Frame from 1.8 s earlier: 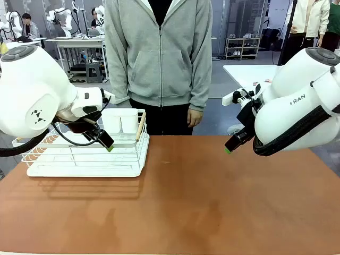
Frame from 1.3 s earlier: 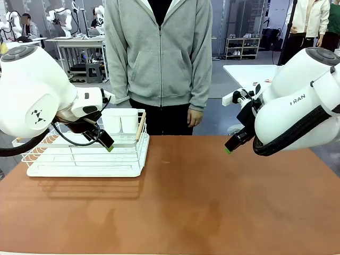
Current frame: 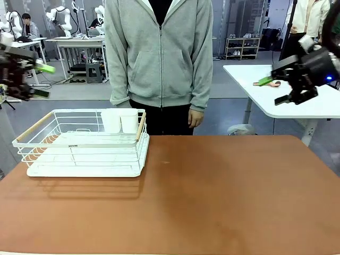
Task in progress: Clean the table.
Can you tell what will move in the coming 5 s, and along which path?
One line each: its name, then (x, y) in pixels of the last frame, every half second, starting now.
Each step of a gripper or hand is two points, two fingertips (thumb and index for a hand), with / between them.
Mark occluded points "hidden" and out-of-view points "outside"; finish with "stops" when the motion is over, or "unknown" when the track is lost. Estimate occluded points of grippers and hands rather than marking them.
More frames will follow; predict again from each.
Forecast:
pink-handled lint roller: (269, 83) (269, 83) (269, 83) (269, 83) (269, 83) (269, 83) (269, 83) (263, 79) (218, 83) (153, 89) (122, 82)
hand on the left: (129, 118)/(126, 124) (129, 118)/(126, 124) (129, 118)/(126, 124) (133, 119)/(130, 126) (141, 123)/(139, 130) (163, 121)/(161, 128) (186, 114)/(184, 120) (184, 113)/(181, 118) (178, 99)/(175, 103) (150, 84)/(147, 89) (122, 82)/(118, 91)
hand on the right: (189, 124)/(190, 127) (189, 124)/(190, 127) (189, 123)/(190, 127) (195, 116)/(196, 120) (210, 101)/(212, 104) (230, 87)/(235, 89) (251, 81)/(257, 81) (250, 79)/(257, 80) (215, 81)/(216, 84) (158, 74)/(155, 80) (169, 94)/(169, 99)
robot's left gripper: (57, 75)/(52, 96) (12, 84)/(6, 108) outside outside stops
robot's right gripper: (274, 102)/(260, 84) (320, 106)/(319, 78) outside outside stops

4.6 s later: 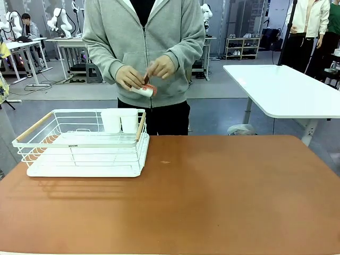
pink-handled lint roller: (146, 87) (117, 81) (72, 91) (52, 98) (55, 100) (54, 104) (59, 104) (67, 104) (65, 104) stops
hand on the left: (144, 83)/(141, 88) (116, 81)/(112, 91) (72, 90)/(71, 101) (52, 93)/(54, 104) (55, 95)/(57, 107) (53, 99)/(55, 109) (59, 98)/(62, 110) (65, 99)/(67, 110) (64, 99)/(66, 110) stops
hand on the right: (150, 71)/(147, 77) (173, 100)/(174, 105) (202, 118)/(203, 122) (219, 128)/(219, 132) (218, 127)/(218, 131) (196, 131)/(198, 135) (199, 131)/(200, 135) (201, 132)/(202, 136) stops
robot's left gripper: outside outside outside outside outside outside (5, 69)/outside (22, 73)/(11, 100) (41, 78)/(32, 105) (46, 80)/(38, 108) (49, 84)/(43, 108)

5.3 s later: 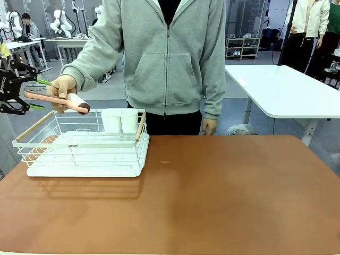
white wire dish rack: (83, 143) (83, 143) (83, 143) (83, 143) (83, 143) (83, 143) (86, 140) (126, 128) (189, 111) (191, 104) (179, 101)
pink-handled lint roller: (63, 101) (62, 101) (63, 100) (63, 100) (63, 100) (63, 100) (63, 100) (63, 100) (63, 100) (58, 97) (53, 93)
hand on the left: (62, 97)/(65, 108) (62, 96)/(64, 108) (60, 90)/(58, 100) (95, 91)/(88, 98) (124, 113)/(120, 120) (65, 124)/(66, 131) (48, 125)/(50, 137) (84, 116)/(84, 131) (137, 101)/(137, 117) (140, 94)/(139, 110) (131, 89)/(129, 105)
hand on the right: (203, 132)/(205, 136) (203, 132)/(205, 136) (203, 132)/(204, 136) (201, 132)/(203, 136) (185, 130)/(186, 135) (158, 131)/(161, 140) (149, 129)/(153, 144) (178, 116)/(183, 130) (228, 97)/(234, 109) (230, 90)/(236, 103) (219, 87)/(225, 101)
robot's left gripper: (51, 89)/(46, 105) (50, 96)/(50, 98) (51, 94)/(49, 100) (51, 94)/(49, 100) (51, 94)/(49, 100) (51, 94)/(49, 100) (51, 94)/(49, 100) (51, 94)/(49, 100) (51, 94)/(49, 100) (51, 94)/(49, 100) (49, 90)/(47, 96)

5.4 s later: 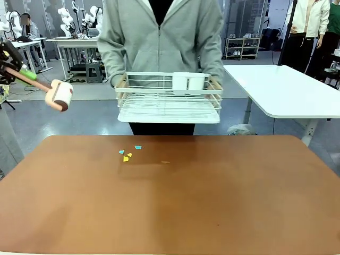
white wire dish rack: (169, 98) (159, 95) (161, 94) (168, 94) stops
pink-handled lint roller: (48, 90) (62, 123) (65, 126) (69, 138) (76, 145) (81, 147) (92, 148) (117, 147) (142, 147) (146, 142) (129, 126)
small blue paper scrap: (122, 152) (122, 152) (122, 152) (122, 152) (122, 152) (122, 152) (122, 152) hidden (151, 145) hidden hidden
small yellow paper scrap: (130, 155) (130, 155) (130, 155) (130, 155) (130, 155) (130, 155) (130, 155) (134, 153) (151, 147) hidden hidden
larger yellow paper scrap: (126, 159) (126, 159) (126, 159) (126, 159) (126, 159) (126, 159) (126, 159) (131, 158) (150, 153) hidden hidden
hand on the left: (124, 85)/(121, 101) (116, 85)/(115, 101) (121, 83)/(119, 98) (129, 81)/(127, 96) (132, 80)/(129, 96) (133, 80)/(130, 96) (133, 81)/(130, 96) (133, 83)/(131, 98) stops
hand on the right: (211, 84)/(216, 99) (196, 81)/(201, 96) (200, 82)/(204, 96) (206, 82)/(210, 97) (208, 83)/(212, 98) (208, 83)/(212, 98) (207, 84)/(211, 98) stops
robot's left gripper: (36, 79)/(33, 84) (51, 114)/(49, 116) (54, 114)/(51, 117) (60, 130)/(57, 133) (68, 138)/(66, 139) (72, 139)/(69, 142) (82, 139)/(79, 142) (111, 140)/(108, 142) (137, 140)/(134, 142) (142, 136)/(139, 139) (120, 112)/(117, 115)

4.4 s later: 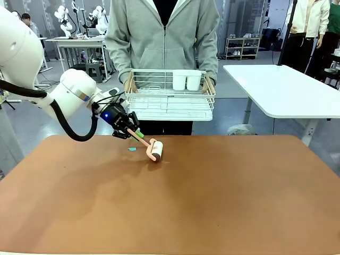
pink-handled lint roller: (149, 146) (135, 126) (108, 124) (80, 122) (59, 121) (64, 124) (69, 127) (73, 132) (77, 137) (86, 141) (131, 142)
robot's left gripper: (143, 138)/(140, 141) (129, 118)/(126, 121) (67, 107)/(64, 110) (45, 110)/(42, 112) (51, 109)/(47, 112) (55, 112)/(51, 114) (63, 118)/(59, 120) (65, 125)/(61, 127) (70, 131)/(66, 133) (80, 132)/(76, 134) (124, 134)/(120, 136)

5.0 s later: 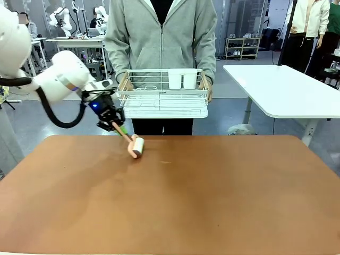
white wire dish rack: (164, 94) (165, 94) (165, 94) (164, 95) (163, 95) (160, 95) (155, 95) (150, 97) (150, 102) (157, 114) (161, 137)
pink-handled lint roller: (131, 142) (151, 142) (118, 129) (84, 117) (52, 111) (26, 135) (21, 141) stops
small blue paper scrap: hidden (158, 142) (125, 130) (92, 118) (61, 113) (36, 135) (31, 141) stops
larger blue paper scrap: hidden (161, 143) (129, 132) (97, 121) (67, 117) (43, 139) (39, 145) stops
small yellow paper scrap: hidden (156, 146) (122, 134) (88, 123) (55, 118) (30, 141) (25, 148) stops
larger yellow paper scrap: hidden (156, 148) (121, 137) (86, 125) (53, 121) (27, 145) (22, 151) stops
hand on the left: (128, 84)/(125, 98) (129, 84)/(125, 98) (128, 85)/(124, 98) (127, 85)/(123, 98) (126, 85)/(122, 98) (123, 85)/(120, 98) (120, 84)/(116, 98) (115, 86)/(111, 100) (112, 92)/(108, 106) (117, 101)/(111, 116) (111, 119)/(106, 132)
hand on the right: (201, 84)/(207, 98) (202, 84)/(208, 98) (203, 84)/(209, 99) (203, 85)/(209, 99) (203, 85)/(209, 99) (199, 86)/(205, 100) (196, 86)/(202, 101) (192, 87)/(198, 103) (189, 89)/(195, 104) (196, 99)/(203, 112) (210, 118)/(216, 130)
robot's left gripper: (124, 134)/(120, 136) (147, 134)/(143, 136) (144, 119)/(140, 121) (114, 80)/(109, 81) (42, 100)/(37, 100) (16, 121)/(10, 122) (15, 130)/(9, 130) stops

